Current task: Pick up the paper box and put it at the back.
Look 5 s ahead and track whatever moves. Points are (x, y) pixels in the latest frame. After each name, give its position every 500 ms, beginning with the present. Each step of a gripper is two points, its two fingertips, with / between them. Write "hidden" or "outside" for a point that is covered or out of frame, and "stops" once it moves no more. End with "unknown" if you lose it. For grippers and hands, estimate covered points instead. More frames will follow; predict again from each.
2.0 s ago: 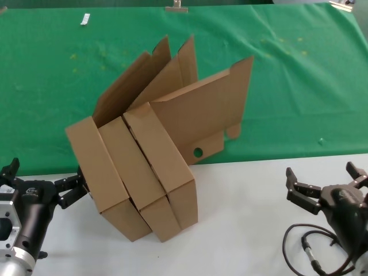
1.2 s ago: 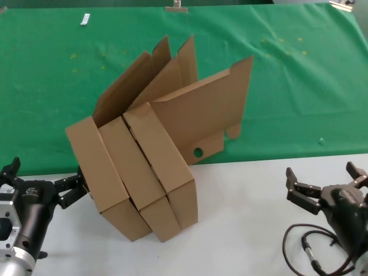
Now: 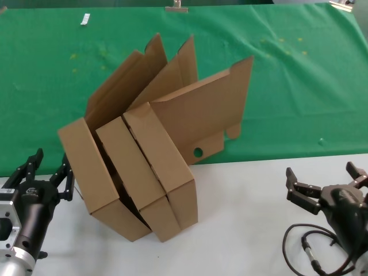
open brown cardboard box: (182, 139) (182, 139) (182, 139) (182, 139) (182, 139) (182, 139) (182, 139) (182, 139) (182, 139) (182, 138) (189, 131)
left gripper: (41, 149)/(67, 152) (51, 149)/(58, 149) (52, 149)/(56, 149) (50, 149)/(58, 149) (41, 150)/(65, 152) (28, 153)/(74, 157) (21, 156)/(79, 160) (18, 158)/(81, 161) stops
right gripper: (289, 168)/(349, 163) (289, 168)/(349, 163) (289, 168)/(349, 163) (289, 168)/(349, 163) (307, 182)/(360, 173) (341, 198)/(367, 180) (321, 210)/(330, 178) (264, 223)/(268, 172) (213, 230)/(213, 168) (189, 213)/(191, 168) (185, 197)/(187, 173)

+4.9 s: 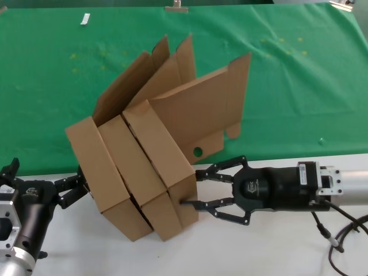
open brown cardboard box: (181, 136) (224, 111) (268, 87) (331, 58) (354, 52) (350, 57) (336, 66) (333, 65) stops
right gripper: (181, 202)/(183, 177) (203, 175)/(205, 160) (225, 148)/(227, 144) (310, 113)/(312, 110) (342, 108)/(342, 104) (337, 114)/(337, 110) (333, 119)/(331, 115) (348, 125)/(353, 92) (325, 90)/(362, 45) (273, 91)/(327, 59) (264, 106)/(320, 82)

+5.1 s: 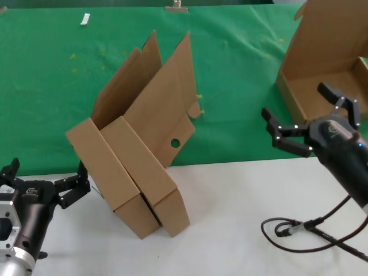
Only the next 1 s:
right gripper: (264, 110)/(320, 86) (267, 128)/(323, 108) (272, 143)/(330, 129)

